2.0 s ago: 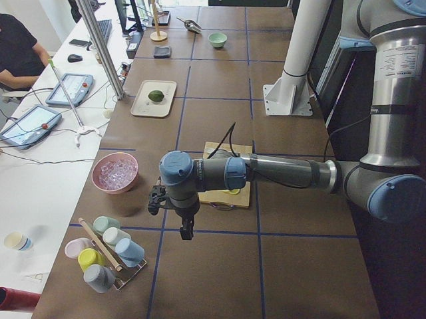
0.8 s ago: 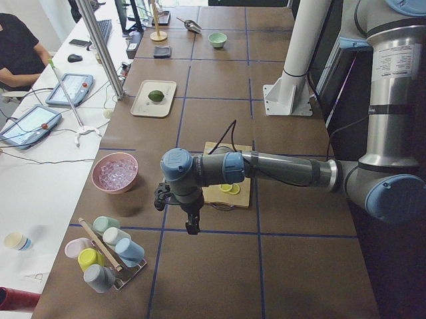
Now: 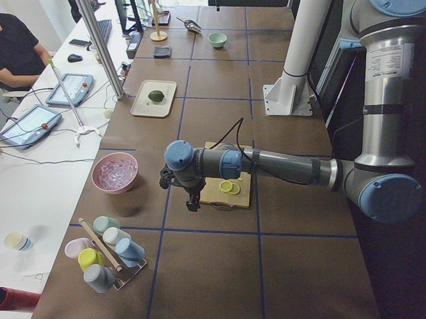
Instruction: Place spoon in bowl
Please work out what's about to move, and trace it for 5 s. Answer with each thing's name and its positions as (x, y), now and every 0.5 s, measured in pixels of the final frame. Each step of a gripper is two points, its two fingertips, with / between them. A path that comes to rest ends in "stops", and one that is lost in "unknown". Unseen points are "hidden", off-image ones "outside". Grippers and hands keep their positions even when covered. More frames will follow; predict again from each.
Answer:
light green bowl: (218, 40) (218, 40) (218, 40) (216, 42) (214, 45) (212, 60) (211, 80) (211, 86) (210, 91) stops
robot's left gripper: (198, 208)/(204, 186) (197, 202)/(203, 180) (196, 200)/(203, 179) (197, 200)/(203, 179) (196, 199)/(203, 178) (197, 187)/(205, 167) (199, 176)/(208, 158) (203, 167)/(211, 151) (211, 159)/(217, 145) (215, 156)/(221, 143) (215, 159)/(220, 147)
robot's right gripper: (219, 12)/(218, 6) (216, 25)/(216, 19) (217, 34)/(216, 29) (217, 38)/(217, 35) (214, 40)/(214, 40) (212, 58)/(212, 57) (211, 82)/(212, 81) (212, 89)/(212, 88) (213, 87)/(213, 86) (212, 73)/(214, 70) (209, 50)/(213, 46)

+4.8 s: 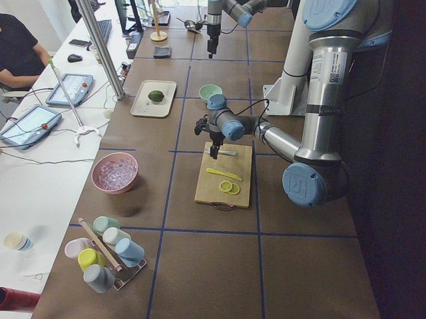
white spoon: (221, 152) (221, 152) (221, 152) (221, 152) (221, 152) (220, 137) (218, 117) (219, 99) (220, 89) stops
robot's left gripper: (215, 159)/(221, 146) (216, 158)/(221, 147) (219, 156)/(221, 151) (219, 157)/(221, 151) (220, 156)/(222, 151) (223, 150)/(224, 148) (218, 121)/(219, 119) (221, 97)/(222, 94) (220, 91)/(221, 89) (218, 91)/(219, 89) (216, 92)/(217, 90)
robot's right gripper: (210, 60)/(214, 55) (208, 43)/(213, 39) (209, 42)/(213, 37) (209, 42)/(213, 37) (209, 42)/(213, 37) (209, 41)/(213, 37) (207, 37)/(212, 32) stops

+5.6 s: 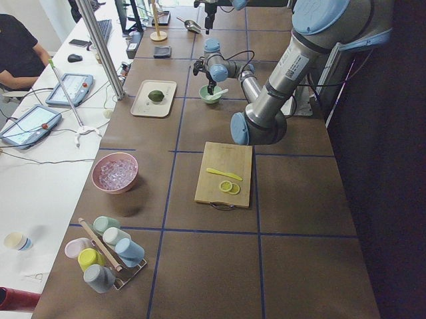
robot's left gripper: (212, 96)/(214, 87) (201, 101)/(203, 92) (183, 134)/(189, 123) (168, 180)/(176, 165) (176, 214)/(182, 191) (198, 226)/(203, 202) (207, 226)/(210, 202) (205, 224)/(208, 200) (201, 227)/(204, 203) (201, 230)/(204, 206) (204, 233)/(204, 209)
robot's right gripper: (208, 35)/(211, 30) (209, 29)/(211, 23) (209, 17)/(209, 11) (210, 11)/(209, 6) (212, 9)/(210, 4) (212, 9)/(211, 4) stops

